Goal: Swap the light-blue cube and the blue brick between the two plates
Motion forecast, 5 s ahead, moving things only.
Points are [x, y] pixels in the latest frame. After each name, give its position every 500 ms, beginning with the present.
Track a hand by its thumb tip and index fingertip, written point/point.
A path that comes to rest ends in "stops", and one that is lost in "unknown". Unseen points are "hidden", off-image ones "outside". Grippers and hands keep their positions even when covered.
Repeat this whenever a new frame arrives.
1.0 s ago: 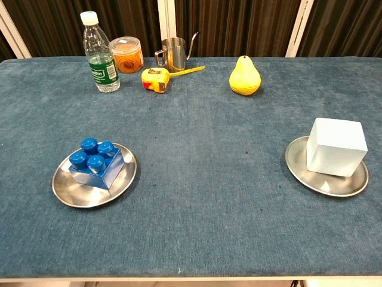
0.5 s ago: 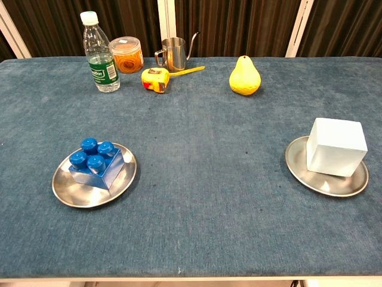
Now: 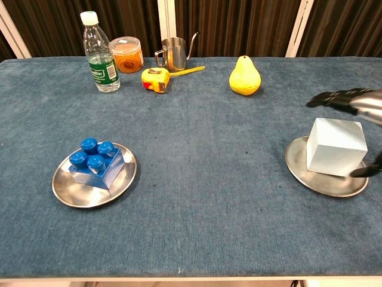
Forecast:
light-blue cube: [336, 147] [336, 135] [246, 113] [198, 118] stops
blue toy brick: [97, 164] [97, 164] [97, 164] [97, 164] [97, 164] [97, 164] [100, 163] [154, 154] [220, 169] [223, 177] [223, 177]
left robot hand: outside outside outside outside outside [78, 199]/[112, 136] [91, 185]/[111, 138] [147, 177]/[163, 127] [214, 190]/[232, 145] [225, 194]/[251, 130] [202, 119]/[218, 64]
right robot hand: [351, 174]/[307, 105] [330, 152]/[311, 115] [235, 126]/[225, 97] [195, 129]/[171, 65] [335, 139]/[302, 48] outside outside outside outside outside outside

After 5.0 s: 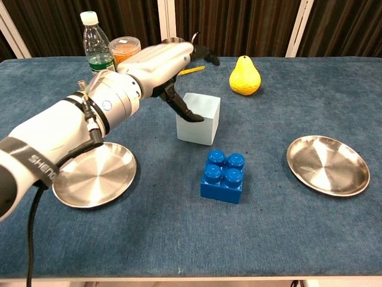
light-blue cube: [198, 118] [199, 114] [201, 104] [100, 134] [85, 159] stops
blue toy brick: [223, 177] [223, 177] [223, 177] [223, 177] [223, 177] [223, 177] [222, 174] [247, 151] [304, 132] [332, 149] [331, 154]
left robot hand: [202, 119]/[218, 64] [194, 127]/[207, 81] [195, 118]/[204, 75] [91, 151]/[108, 103] [72, 179]/[102, 117] [55, 175]/[92, 91] outside outside outside outside outside
right robot hand: outside outside outside outside outside [326, 192]/[302, 115] [232, 211]/[197, 152] [239, 171]/[225, 144] [292, 148]/[278, 119] [338, 163]/[308, 112] [361, 169]/[321, 96]

